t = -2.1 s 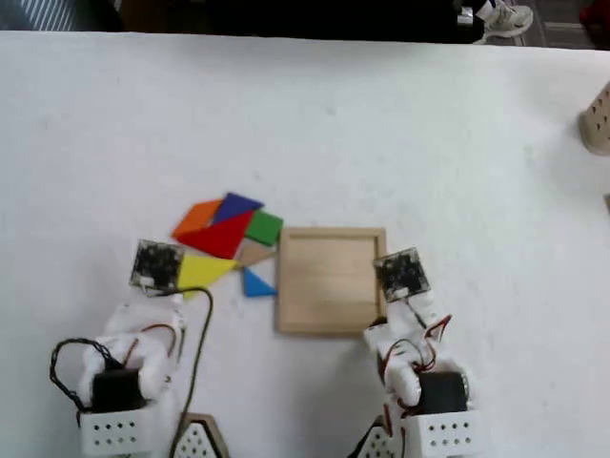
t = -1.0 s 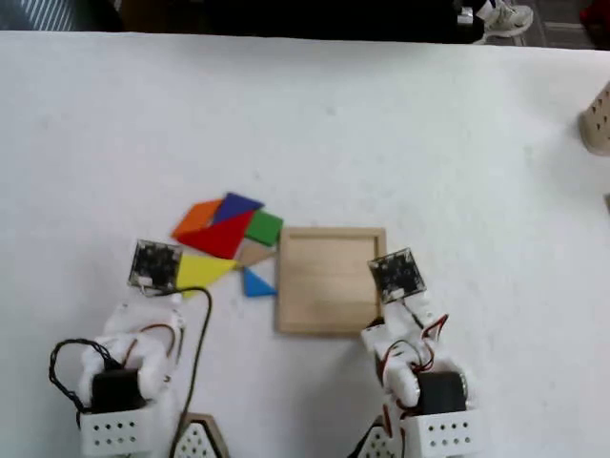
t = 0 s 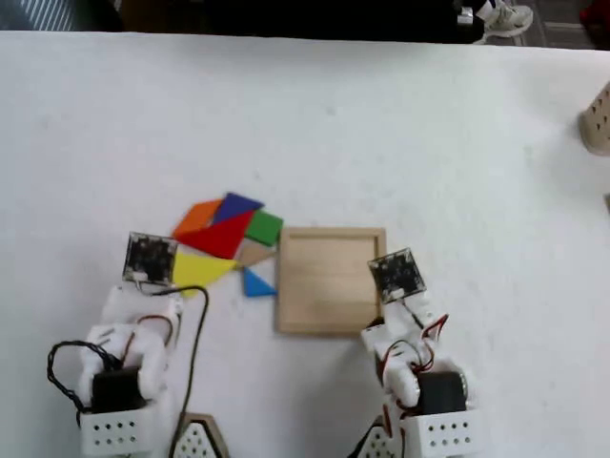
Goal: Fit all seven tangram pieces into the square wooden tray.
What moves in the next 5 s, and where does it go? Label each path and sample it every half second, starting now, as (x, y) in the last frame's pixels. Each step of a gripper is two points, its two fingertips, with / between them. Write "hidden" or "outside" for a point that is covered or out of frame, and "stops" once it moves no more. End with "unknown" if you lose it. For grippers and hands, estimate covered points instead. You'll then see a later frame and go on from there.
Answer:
purple triangle: (234, 207) (234, 207) (234, 207) (234, 207) (234, 207) hidden hidden hidden (223, 203) (219, 202) (215, 205)
left gripper: (151, 294)/(162, 296) (147, 262)/(181, 262) (143, 234)/(196, 232) (142, 228)/(199, 223) (158, 228)/(208, 221) (185, 218)/(225, 221) (212, 208)/(243, 221) (214, 199)/(241, 215) (209, 192)/(238, 206) (207, 190)/(237, 202) (202, 196)/(234, 206)
right gripper: (386, 319)/(376, 322) (411, 318)/(402, 319) (432, 305)/(422, 305) (420, 256)/(410, 254) (371, 261)/(361, 262) (374, 270)/(364, 271) (377, 279)/(368, 281) stops

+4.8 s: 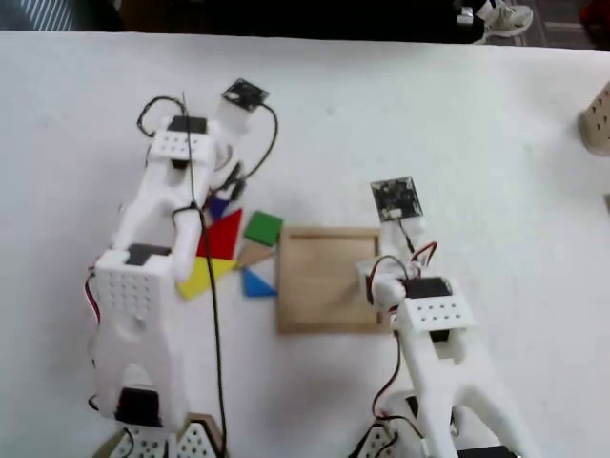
purple triangle: (216, 202) (213, 208) (220, 212) (220, 210) (220, 209) (221, 209) (224, 209) (233, 195) (264, 208) (302, 242) hidden
left gripper: (205, 191)/(233, 201) (198, 204)/(237, 214) (205, 214)/(235, 224) (206, 205)/(237, 214) (206, 203)/(238, 211) (207, 205)/(239, 213) (213, 205)/(239, 213) (223, 190)/(247, 198) (255, 201)/(279, 212) (296, 243)/(317, 260) (298, 267)/(317, 284)
right gripper: (378, 282)/(369, 284) (378, 282)/(369, 284) (378, 282)/(369, 284) (378, 282)/(369, 284) (378, 282)/(369, 284) (378, 282)/(369, 284) (378, 282)/(369, 284) (378, 282)/(369, 284) (393, 280)/(384, 281) (416, 276)/(407, 276) (418, 276)/(408, 276)

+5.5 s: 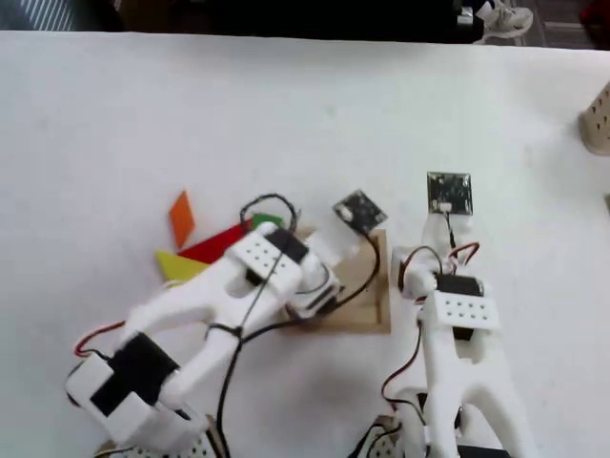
purple triangle: hidden hidden hidden hidden hidden (326, 292) hidden hidden (311, 262) (308, 260) hidden
left gripper: (301, 291)/(317, 308) (304, 290)/(319, 307) (306, 289)/(321, 306) (308, 289)/(324, 306) (304, 288)/(319, 305) (282, 288)/(295, 302) (318, 296)/(330, 307) (301, 281)/(312, 291) (281, 270)/(292, 280) (291, 272)/(301, 282) (294, 262)/(305, 272)

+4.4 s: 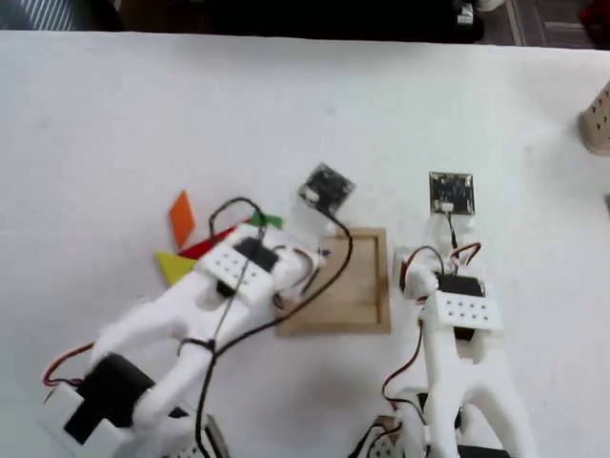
orange parallelogram: (181, 219) (181, 219) (181, 219) (181, 219) (181, 219) (181, 219) (181, 219) (181, 219) (182, 219) (194, 214) (226, 213)
left gripper: (290, 274)/(300, 283) (295, 265)/(306, 275) (289, 251)/(299, 260) (184, 225)/(201, 229) (158, 220)/(195, 216) (161, 221)/(199, 216) (164, 222)/(202, 217) (167, 223)/(205, 218) (171, 219)/(198, 215) (183, 212)/(206, 213) (216, 209)/(238, 215)

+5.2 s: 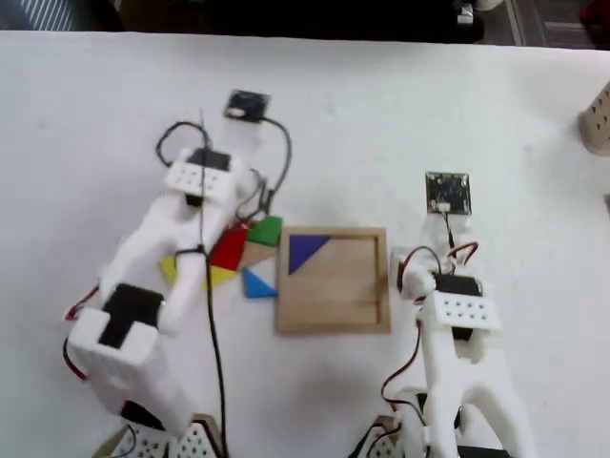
orange parallelogram: (243, 214) (309, 249) (331, 276) (331, 288) (330, 295) (331, 301) (332, 307) (332, 307) (331, 309) (330, 312) (328, 313)
left gripper: (234, 209)/(254, 217) (301, 242)/(319, 256) (323, 268)/(339, 285) (318, 284)/(333, 302) (311, 291)/(325, 310) (304, 298)/(318, 317) (296, 304)/(311, 323) (296, 306)/(310, 324) (303, 314)/(316, 329) stops
right gripper: (418, 275)/(409, 275) (429, 275)/(419, 275) stops

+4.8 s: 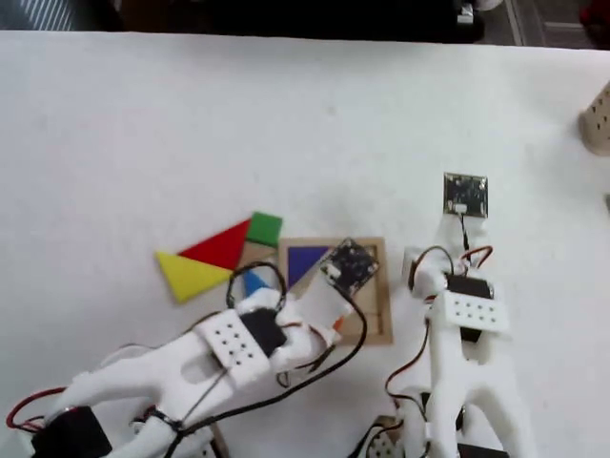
orange parallelogram: (328, 314) (327, 312) (327, 310) (330, 309) (333, 310) (333, 309) (342, 303) (344, 282) (345, 276) (345, 276) hidden
left gripper: (309, 317)/(320, 331) (299, 312)/(310, 324) (289, 306)/(300, 318) (292, 310)/(302, 320) (299, 312)/(308, 322) (303, 317)/(313, 327) (310, 311)/(320, 321) (306, 289)/(315, 298) (303, 278)/(312, 288) (318, 285)/(329, 291) (323, 294)/(334, 300)

